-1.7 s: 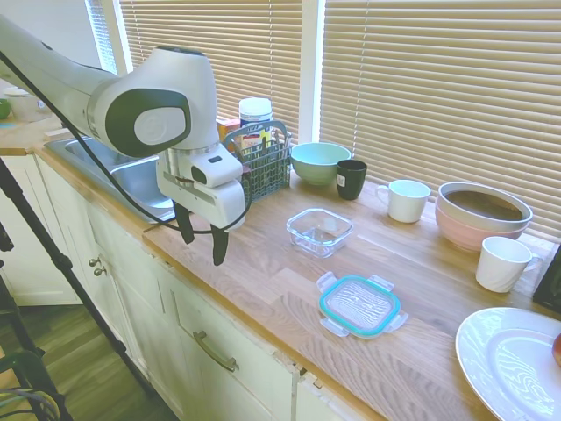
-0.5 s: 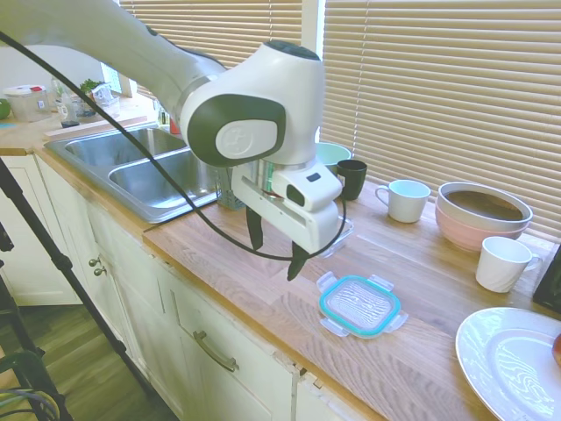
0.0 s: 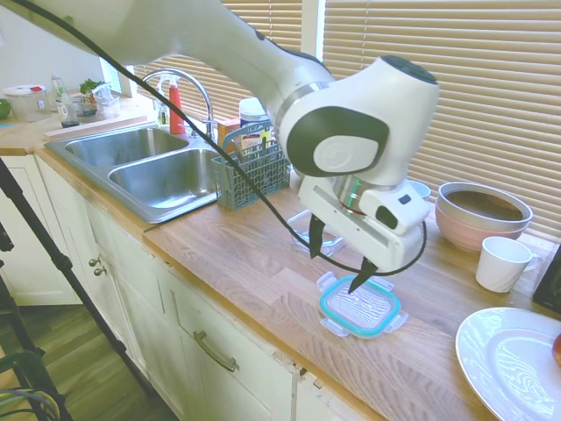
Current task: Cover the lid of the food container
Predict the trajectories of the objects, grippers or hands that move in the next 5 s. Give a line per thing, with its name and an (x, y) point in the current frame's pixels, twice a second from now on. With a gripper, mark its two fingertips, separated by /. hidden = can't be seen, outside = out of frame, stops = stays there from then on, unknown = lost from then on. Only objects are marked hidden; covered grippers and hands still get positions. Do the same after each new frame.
clear lid with teal rim: (360, 305) (360, 305) (360, 305) (360, 305) (360, 305) (358, 305) (353, 302) (351, 296) (357, 282) (360, 267) (361, 246)
gripper: (344, 284)/(312, 254) (391, 302)/(356, 268) (412, 327)/(377, 291) (407, 323)/(375, 287) (402, 320)/(371, 285) (402, 322)/(371, 287) (395, 319)/(376, 297) (385, 312)/(379, 305) (385, 286)/(385, 286) (386, 232)/(386, 232) (366, 195)/(366, 195)

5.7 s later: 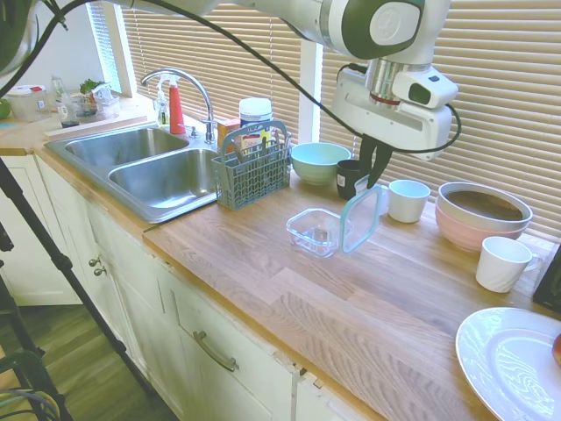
clear lid with teal rim: (361, 218) (347, 207) (333, 207) (324, 212) (320, 216) (322, 220) (324, 223) (329, 224) (333, 225) stops
glass food container: (319, 232) (319, 232) (319, 232) (319, 232) (319, 232) (321, 232) (323, 233) (329, 234) (332, 234) stops
gripper: (369, 181)/(369, 181) (353, 166)/(353, 166) (327, 170)/(327, 170) (314, 172)/(314, 172) (304, 188)/(304, 188) (305, 193)/(305, 193) (305, 199)/(305, 199) (310, 202)/(310, 202) (317, 201)/(313, 200) (329, 204)/(316, 203) (338, 203)/(312, 199)

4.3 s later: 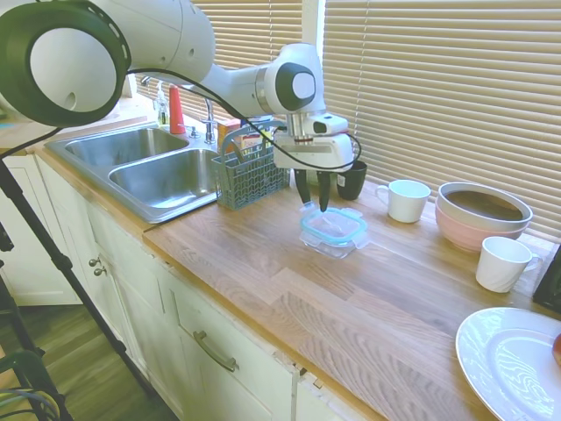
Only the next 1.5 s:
gripper: (322, 202)/(314, 201) (335, 206)/(317, 203) (334, 194)/(306, 190) (308, 178)/(277, 169)

